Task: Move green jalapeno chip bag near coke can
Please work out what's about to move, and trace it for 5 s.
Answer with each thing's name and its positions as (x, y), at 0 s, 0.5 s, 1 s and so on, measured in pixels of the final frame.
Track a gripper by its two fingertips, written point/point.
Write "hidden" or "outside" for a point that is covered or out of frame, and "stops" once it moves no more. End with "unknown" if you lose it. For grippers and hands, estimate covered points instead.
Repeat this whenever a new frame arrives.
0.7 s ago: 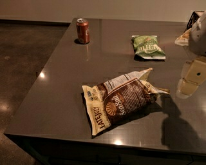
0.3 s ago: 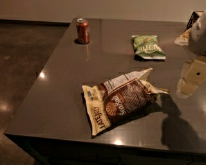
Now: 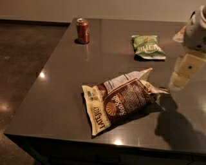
green jalapeno chip bag: (148, 48) (148, 48) (148, 48) (148, 48) (148, 48) (148, 48) (148, 48) (149, 47) (144, 44) (135, 43) (121, 42)
robot gripper: (174, 88)/(174, 39) (155, 71)/(170, 34) (145, 57)/(173, 29) (142, 51)/(175, 30) (141, 49)/(176, 33) (141, 48)/(176, 37) (141, 49)/(173, 41) (142, 50)/(164, 46) (142, 49)/(151, 46) (135, 46)/(139, 45) (121, 43)/(125, 42)

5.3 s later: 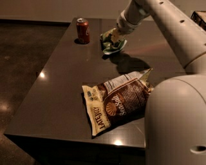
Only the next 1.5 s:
green jalapeno chip bag: (113, 42) (105, 42) (102, 43) (101, 43)
robot gripper: (113, 43)/(117, 42) (105, 43)/(108, 42) (100, 44)/(106, 43) (97, 46)/(107, 43)

